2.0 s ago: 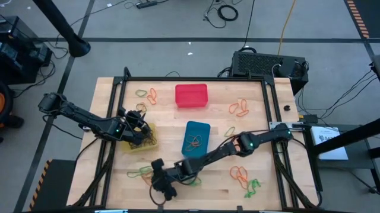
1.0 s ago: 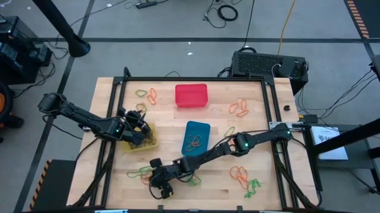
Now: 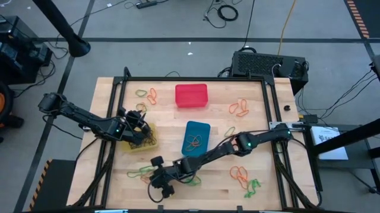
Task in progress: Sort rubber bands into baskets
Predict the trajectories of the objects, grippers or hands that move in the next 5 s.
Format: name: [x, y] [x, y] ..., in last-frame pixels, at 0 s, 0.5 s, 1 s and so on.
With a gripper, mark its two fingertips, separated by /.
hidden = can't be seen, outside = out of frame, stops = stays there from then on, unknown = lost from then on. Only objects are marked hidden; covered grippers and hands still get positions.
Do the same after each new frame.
orange rubber band: [148, 176] [149, 176] hidden hidden hidden [191, 133] [191, 132] [191, 131] [192, 135] [193, 138] [193, 138]
robot's left gripper: [142, 110]/[146, 113] [142, 110]/[146, 113] [142, 110]/[146, 113] [142, 110]/[146, 113] [143, 111]/[146, 114] [144, 113]/[148, 116] [162, 119]/[165, 122] [172, 127]/[174, 131] [171, 117]/[173, 121] [161, 101]/[164, 104] [143, 90]/[147, 92]
robot's right gripper: [152, 180]/[151, 179] [154, 178]/[152, 171] [154, 171]/[153, 168] [154, 167]/[154, 167] [188, 146]/[188, 146] [198, 125]/[198, 125] [199, 127]/[199, 127] [198, 129]/[198, 129] [195, 132]/[195, 129] [194, 128]/[194, 123] [183, 107]/[184, 103]

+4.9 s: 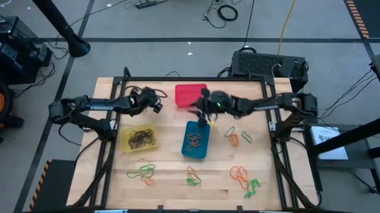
orange rubber band: hidden [151, 100] [151, 100] [151, 100] hidden hidden hidden [180, 121] [183, 127] [184, 128] [186, 128]
robot's left gripper: [150, 94]/[153, 96] [126, 83]/[131, 84] [128, 85]/[132, 87] [148, 96]/[151, 99] [152, 103]/[154, 106] [155, 104]/[156, 105] [171, 107]/[171, 107] [181, 121]/[181, 121] [182, 126]/[182, 126] stops
robot's right gripper: [187, 111]/[188, 106] [160, 105]/[161, 101] [154, 102]/[155, 99] [168, 102]/[168, 97] [189, 92]/[189, 88] [194, 98]/[194, 94] [189, 106]/[189, 101] [185, 121]/[184, 117] [184, 126]/[183, 122] [184, 128]/[183, 124] [183, 127]/[183, 126]

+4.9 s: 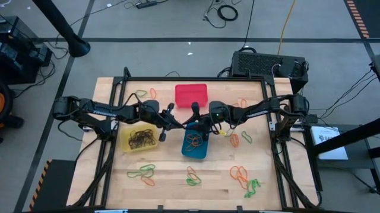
orange rubber band: [185, 128] [188, 124] [192, 130] [196, 135] stops
orange rubber band: [244, 105] [244, 105] [244, 105] [244, 105] hidden hidden hidden hidden hidden hidden [199, 128]
robot's left gripper: [184, 127]/[184, 127] [183, 123]/[183, 125] [171, 98]/[173, 103] [154, 88]/[158, 93] [154, 87]/[158, 91] [162, 89]/[167, 93] [169, 94]/[173, 98] [169, 95]/[173, 99] stops
robot's right gripper: [183, 128]/[182, 125] [185, 119]/[185, 119] [197, 139]/[197, 139] [198, 138]/[197, 136] [203, 136]/[202, 131] [230, 113]/[232, 108] [237, 105]/[241, 102] [240, 109]/[243, 106] [242, 105]/[242, 105] [237, 97]/[237, 97] [208, 120]/[208, 120]

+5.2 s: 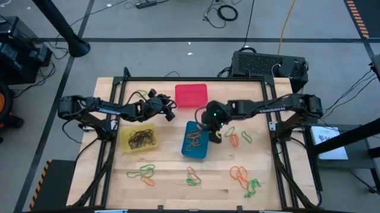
orange rubber band: [199, 128] [193, 139] [195, 143] stops
orange rubber band: [243, 173] [243, 173] [243, 173] [243, 173] hidden hidden hidden hidden [200, 145] [197, 140] [195, 136]
robot's left gripper: [171, 97]/[174, 102] [171, 98]/[175, 102] [171, 98]/[175, 102] [172, 97]/[175, 102] [174, 97]/[178, 102] [174, 105]/[177, 110] [175, 107]/[178, 112] [175, 108]/[177, 113] [177, 122]/[178, 128] [167, 115]/[169, 121] [167, 118]/[168, 125]
robot's right gripper: [203, 130]/[203, 130] [199, 142]/[199, 141] [203, 142]/[202, 138] [225, 160]/[226, 157] [244, 170]/[245, 167] [244, 169]/[246, 167] [246, 161]/[246, 161] [212, 147]/[212, 147] [200, 140]/[200, 140] [199, 134]/[199, 134] [200, 137]/[200, 132]

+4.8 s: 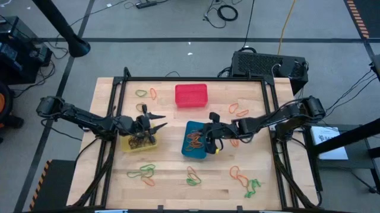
robot's right gripper: [198, 134]/[198, 132] [219, 139]/[221, 133] [235, 137]/[236, 133] [235, 139]/[237, 135] [233, 139]/[235, 136] [234, 138]/[234, 138] [231, 136]/[231, 136] [233, 136]/[235, 132] [233, 139]/[236, 134] [235, 136]/[235, 136] [237, 133]/[237, 133]

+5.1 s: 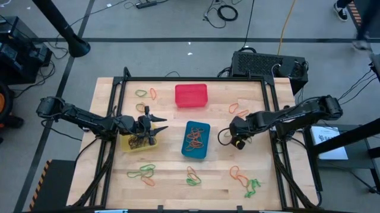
orange rubber band: hidden hidden hidden [235, 141] hidden hidden [194, 136] [194, 143] stops
robot's right gripper: [240, 134]/[240, 134] [236, 136]/[238, 134] [237, 143]/[239, 139] [240, 143]/[242, 139] [242, 138]/[242, 138] [216, 131]/[216, 131] [195, 139]/[195, 138] [201, 137]/[200, 133] [222, 110]/[224, 106] [240, 112]/[243, 109] [247, 111]/[250, 109]

